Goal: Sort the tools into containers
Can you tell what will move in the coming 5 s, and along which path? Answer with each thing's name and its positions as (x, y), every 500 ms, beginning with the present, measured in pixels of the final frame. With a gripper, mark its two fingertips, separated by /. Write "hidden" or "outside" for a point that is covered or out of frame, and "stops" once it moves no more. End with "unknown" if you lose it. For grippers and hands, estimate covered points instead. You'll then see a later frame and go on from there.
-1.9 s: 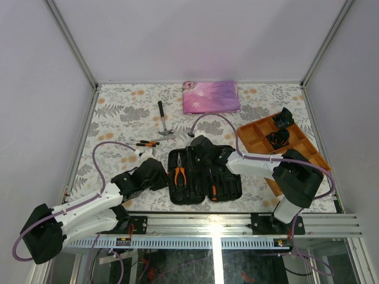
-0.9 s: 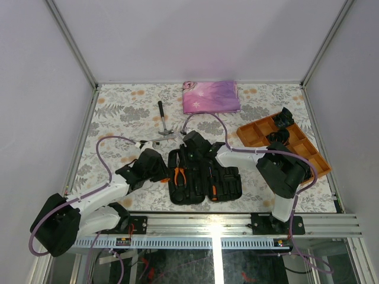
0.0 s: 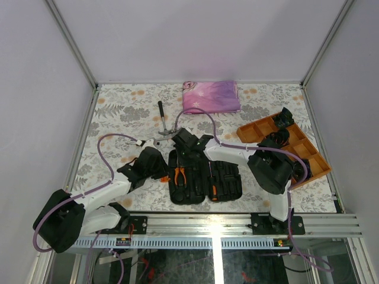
robot's right gripper: (180, 166)/(180, 166) (181, 168)/(181, 168) (180, 166)/(182, 166) (181, 166)/(184, 165) (185, 179)/(187, 178) (184, 179)/(185, 178) (188, 177)/(190, 177) (187, 179)/(187, 179) (187, 179)/(187, 179) (186, 180)/(186, 180) (183, 178)/(183, 178)

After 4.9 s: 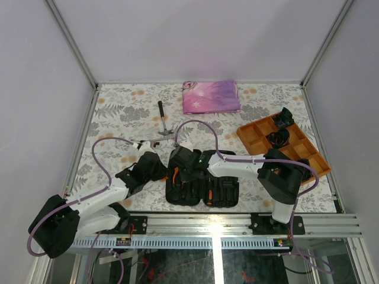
robot's left gripper: (168, 170)/(168, 170) (167, 173)/(167, 172) (167, 173)/(167, 172) (167, 173)/(167, 172) (166, 173)/(166, 173) (166, 174)/(166, 173) (166, 174)/(166, 173) (164, 173)/(164, 173) (162, 173)/(163, 172) (161, 176)/(162, 176) (158, 176)/(165, 173)
robot's right gripper: (184, 178)/(184, 178) (178, 177)/(179, 176) (173, 179)/(174, 179) (173, 180)/(173, 180) (175, 181)/(175, 181) (186, 175)/(188, 175) (184, 182)/(185, 181) (180, 182)/(180, 182) (179, 183)/(179, 183) (181, 179)/(185, 178) (195, 173)/(204, 171)

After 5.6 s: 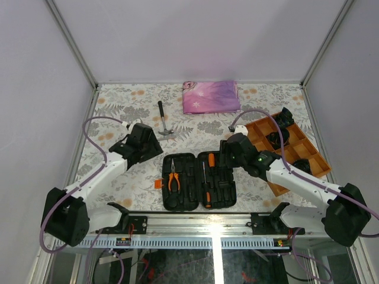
black-handled claw hammer: (163, 118) (163, 118) (163, 118) (163, 118) (163, 118) (163, 122) (164, 116) (181, 123) (196, 139) (198, 142) (204, 144)
robot's left gripper: (149, 155)/(160, 150) (148, 130)/(162, 124) (147, 113)/(162, 108) (151, 115)/(162, 112) (153, 113)/(161, 111) (156, 113)/(158, 112) (153, 99)/(156, 99) (175, 111)/(178, 111) (194, 135)/(197, 135) (199, 143)/(202, 144) (184, 138)/(197, 141)
robot's right gripper: (218, 159)/(228, 159) (218, 167)/(228, 166) (216, 172)/(225, 171) (215, 176)/(224, 175) (214, 177)/(224, 176) (214, 176)/(223, 175) (216, 168)/(226, 167) (213, 154)/(226, 148) (202, 156)/(211, 146) (199, 152)/(200, 150) (203, 152)/(204, 151)

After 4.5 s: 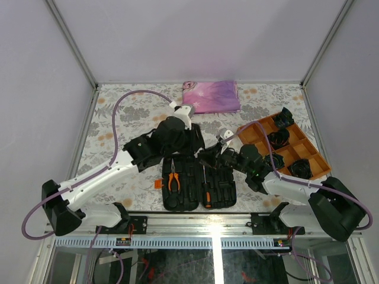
black-handled claw hammer: (198, 143) (204, 144) (198, 156) (199, 167) (199, 169) (197, 167) (194, 162) (196, 159) (198, 161) (199, 167) (200, 173)
robot's left gripper: (199, 143)/(201, 143) (182, 138)/(196, 141) (174, 141)/(189, 148) (186, 156)/(196, 167) (191, 165)/(194, 170) (190, 167)/(192, 169) (187, 161)/(190, 163) (191, 159)/(194, 159) (189, 157)/(198, 157) (194, 160)/(203, 167) (195, 170)/(201, 177)
robot's right gripper: (199, 152)/(199, 151) (204, 152)/(204, 151) (205, 166)/(206, 165) (207, 176)/(207, 175) (206, 177)/(206, 176) (206, 177)/(205, 164) (208, 167)/(214, 151) (201, 162)/(206, 150) (204, 160)/(204, 160) (204, 172)/(204, 172) (206, 176)/(206, 175)

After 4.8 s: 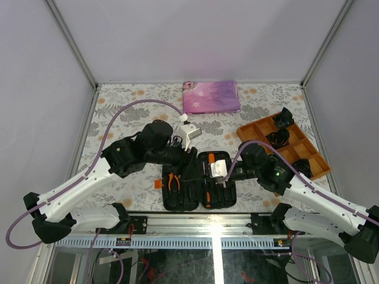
black-handled claw hammer: (200, 173) (200, 173) (198, 170) (197, 169) (196, 163) (198, 162) (200, 163) (200, 168) (199, 170) (197, 167) (196, 164)
robot's left gripper: (196, 168)/(202, 175) (194, 171)/(199, 178) (196, 172)/(198, 174) (192, 172)/(195, 173) (193, 166)/(195, 166) (194, 163)/(197, 163) (190, 161)/(202, 162) (188, 167)/(199, 173) (191, 173)/(201, 179) (197, 177)/(199, 178) (187, 174)/(189, 175)
robot's right gripper: (206, 177)/(206, 176) (207, 174)/(207, 173) (208, 170)/(208, 169) (208, 172)/(210, 157) (203, 170)/(205, 157) (200, 158)/(200, 158) (207, 159)/(207, 158) (207, 163)/(207, 163) (208, 166)/(207, 165) (208, 167)/(207, 164) (213, 161)/(220, 145)

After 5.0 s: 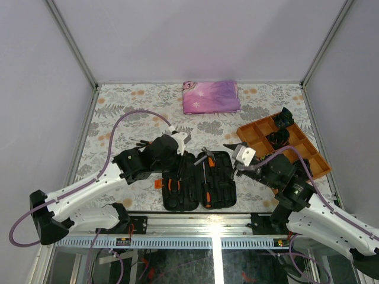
black-handled claw hammer: (195, 164) (180, 168) (179, 170) (181, 173) (183, 174) (184, 174) (185, 174) (185, 174) (185, 174) (189, 174) (189, 174)
robot's left gripper: (186, 173)/(188, 174) (175, 177)/(178, 177) (180, 177)/(182, 176) (181, 179)/(183, 178) (183, 181)/(186, 179) (178, 179)/(187, 174) (159, 172)/(169, 167) (161, 180)/(170, 177) (163, 181)/(171, 179) (170, 188)/(176, 187) (166, 187)/(176, 184)
robot's right gripper: (214, 160)/(222, 145) (219, 159)/(231, 154) (220, 161)/(232, 158) (221, 163)/(232, 160) (220, 164)/(232, 161) (220, 164)/(232, 161) (224, 170)/(235, 169) (231, 174)/(238, 175) (231, 179)/(236, 179) (231, 169)/(238, 168) (231, 157)/(243, 154)

